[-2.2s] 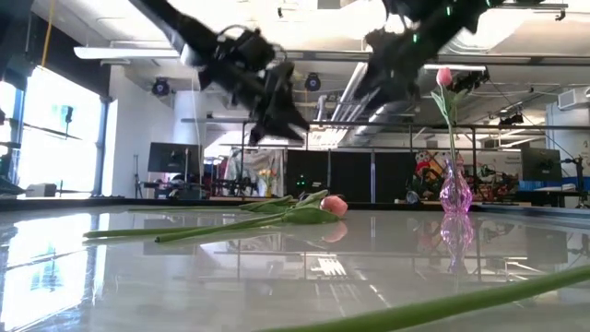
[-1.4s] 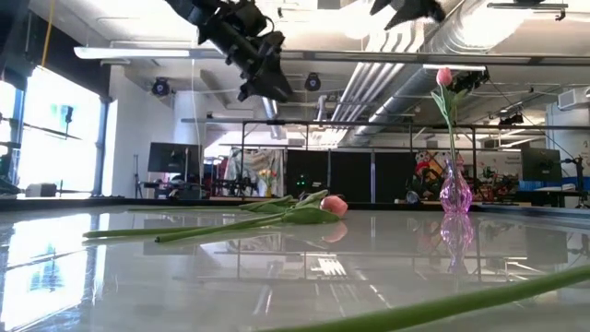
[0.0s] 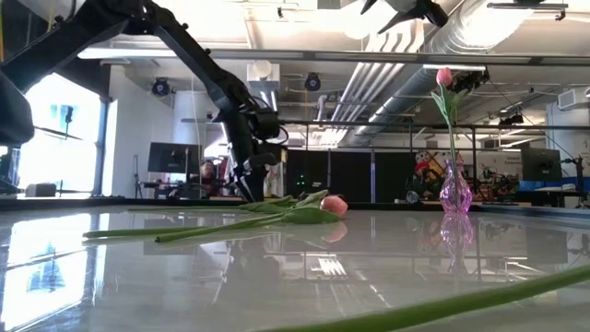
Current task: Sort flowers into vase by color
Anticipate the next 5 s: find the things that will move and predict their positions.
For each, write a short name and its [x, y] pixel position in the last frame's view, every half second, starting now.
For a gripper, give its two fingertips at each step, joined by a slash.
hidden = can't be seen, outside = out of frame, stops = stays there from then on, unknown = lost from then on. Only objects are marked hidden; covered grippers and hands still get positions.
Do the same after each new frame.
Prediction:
grey tulip: [275, 203] [275, 203] [277, 200] [304, 134] [323, 70] [329, 52] [339, 53] [373, 72] [408, 90] [436, 98] [444, 98]
robot's left gripper: [257, 208]/[261, 207] [256, 208]/[257, 209] [264, 202]/[264, 202] [285, 141]/[285, 141] [312, 68]/[312, 68] [327, 53]/[327, 53] [329, 55]/[330, 54] [319, 70]/[319, 66] [313, 64]/[313, 61] [308, 61]/[309, 58] [301, 74]/[302, 71]
robot's right gripper: [362, 17]/[377, 34] [358, 15]/[372, 32] [381, 45]/[399, 56] [373, 74]/[391, 87] [337, 40]/[350, 58] [334, 29]/[344, 45] [342, 44]/[342, 45] [363, 72]/[363, 72] [393, 90]/[393, 90] [422, 87]/[422, 87] [429, 82]/[429, 82]

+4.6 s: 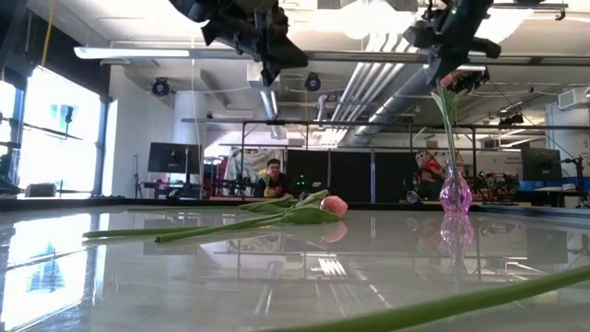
grey tulip: [441, 98] [445, 98] [439, 95] [439, 93] [443, 100] [443, 111] [440, 121] [437, 128] stops
robot's left gripper: [307, 64]/[307, 61] [301, 75]/[302, 72] [300, 78]/[301, 75] [300, 78]/[301, 75] [300, 80]/[301, 77] [300, 82]/[301, 79] [298, 85]/[299, 81] [284, 100]/[285, 97] [293, 146]/[295, 144] [316, 141]/[319, 138] [362, 117]/[366, 112]
robot's right gripper: [428, 87]/[428, 87] [433, 83]/[433, 83] [427, 81]/[427, 81] [425, 83]/[425, 83] [432, 72]/[432, 72] [430, 93]/[434, 93] [428, 80]/[447, 85] [454, 32]/[471, 48] [442, 53]/[460, 71] [414, 75]/[425, 90] [378, 61]/[388, 69]

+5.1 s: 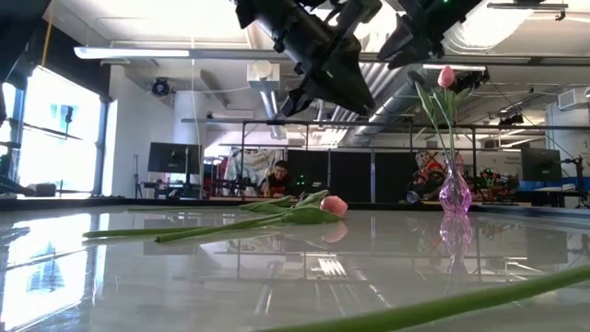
pink tulip: [461, 305] [461, 305] [461, 305] [461, 305] [461, 305] [461, 305] [445, 300] [406, 286] [406, 262] [439, 105] hidden
robot's left gripper: [366, 114]/[370, 109] [373, 92]/[377, 87] [334, 74]/[337, 69] [332, 40]/[335, 33] outside outside outside [562, 297]/outside [549, 286]/[550, 287] [492, 67]/[492, 67] outside
robot's right gripper: [378, 61]/[387, 70] [395, 67]/[405, 83] [410, 50]/[427, 73] [432, 30]/[456, 59] [486, 20]/[516, 52] outside/[578, 19] outside outside outside outside/[575, 12] outside

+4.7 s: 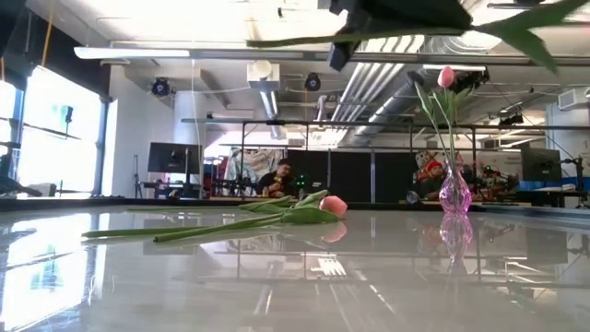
pink tulip: [456, 30] hidden hidden hidden hidden hidden [480, 74] [462, 87] [453, 91] stops
robot's left gripper: [463, 26]/[463, 26] [401, 1]/[401, 1] outside outside outside [365, 6]/outside [350, 30]/[353, 24] [341, 41]/[343, 37] [337, 47]/[340, 42] stops
robot's right gripper: outside outside outside outside outside [438, 31]/[438, 31] [472, 67]/[472, 67] [455, 73]/[455, 73] [445, 78]/[445, 78] [450, 71]/[450, 71] [442, 67]/[442, 67]

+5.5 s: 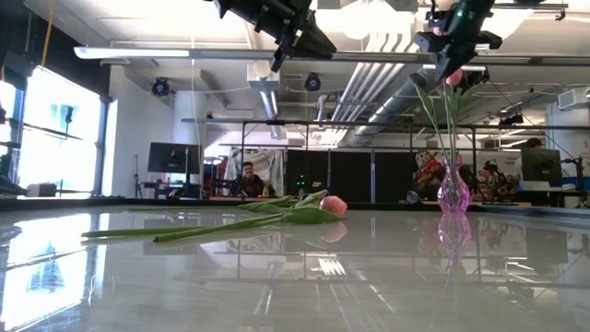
pink tulip: [445, 101] [452, 113] [435, 120] stops
grey tulip: [242, 207] [242, 207] [242, 207] [242, 206] [242, 206] [247, 193] [273, 131] [299, 68] [315, 32] [314, 35] hidden
robot's left gripper: [333, 56]/[335, 52] [332, 58]/[334, 54] [334, 56]/[337, 51] [304, 103]/[307, 101] [260, 188]/[263, 188] [242, 212]/[246, 213] [245, 205]/[246, 205] [298, 94]/[298, 93] outside outside [323, 4]/[323, 4]
robot's right gripper: [436, 82]/[439, 82] [436, 78]/[451, 78] [434, 67]/[452, 70] [434, 11]/[448, 20] [433, 59]/[445, 69] [424, 63]/[434, 74] [418, 54]/[432, 70] [396, 9]/[409, 35] outside outside outside

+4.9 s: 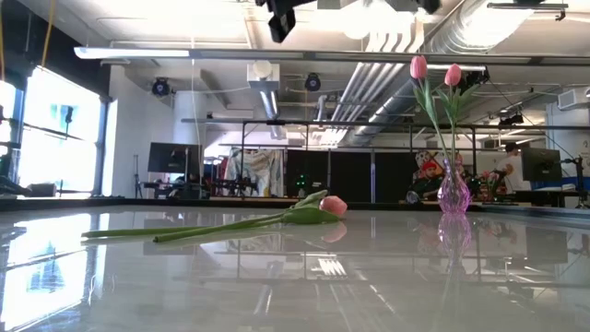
robot's left gripper: outside [319, 23]/[319, 23] [317, 30]/[317, 30] [310, 46]/[310, 46] [311, 45]/[311, 45] [311, 47]/[311, 47] [311, 42]/[311, 42] [302, 51]/[302, 51] [298, 52]/[298, 52] [280, 76]/[284, 67] [118, 80]/[124, 69]

